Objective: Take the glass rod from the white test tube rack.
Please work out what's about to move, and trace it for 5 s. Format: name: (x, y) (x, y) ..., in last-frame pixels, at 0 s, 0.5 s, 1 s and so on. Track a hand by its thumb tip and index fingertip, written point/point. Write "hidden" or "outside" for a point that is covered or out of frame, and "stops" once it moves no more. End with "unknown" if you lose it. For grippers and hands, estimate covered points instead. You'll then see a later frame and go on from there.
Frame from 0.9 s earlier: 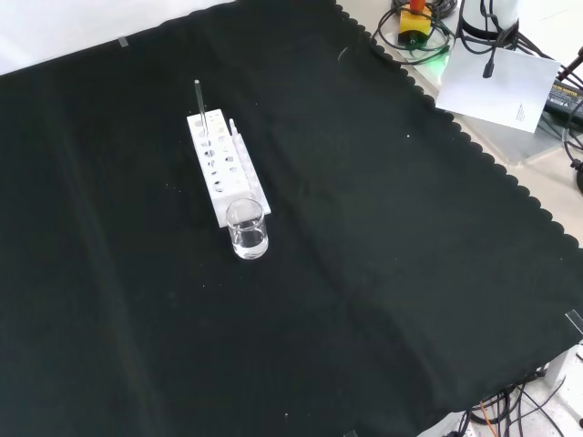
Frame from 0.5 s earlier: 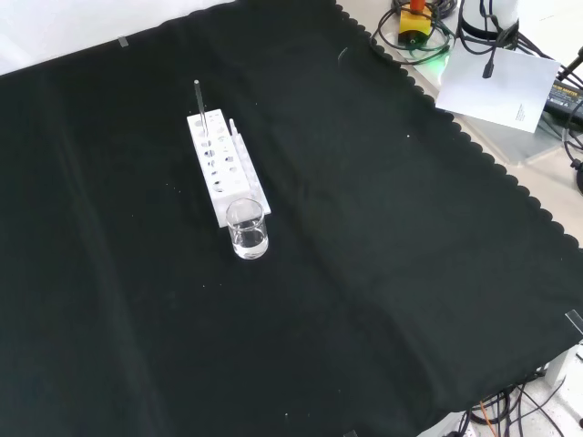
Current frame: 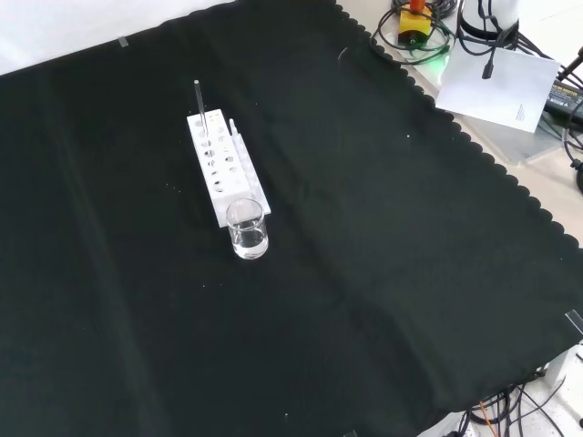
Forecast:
white robot hand: outside outside outside outside (212, 22)/(148, 11) (197, 45)/(137, 36) (194, 62)/(136, 55) (205, 67)/(147, 63) (209, 73)/(153, 68) (220, 73)/(166, 71) (216, 79)/(175, 81)

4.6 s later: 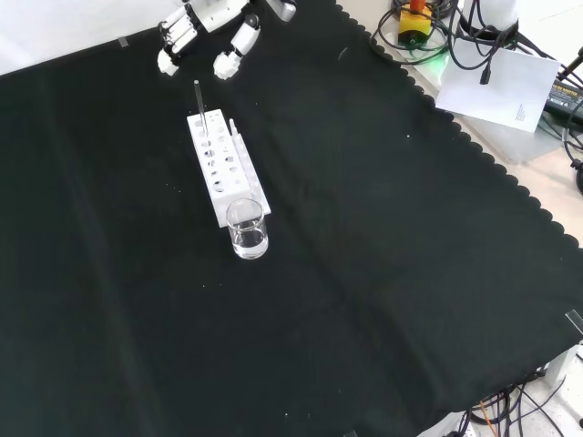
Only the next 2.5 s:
white robot hand: (222, 73)/(169, 71) (214, 81)/(176, 83) (206, 89)/(183, 95) (203, 92)/(186, 99) (203, 95)/(188, 102) (202, 97)/(189, 104)

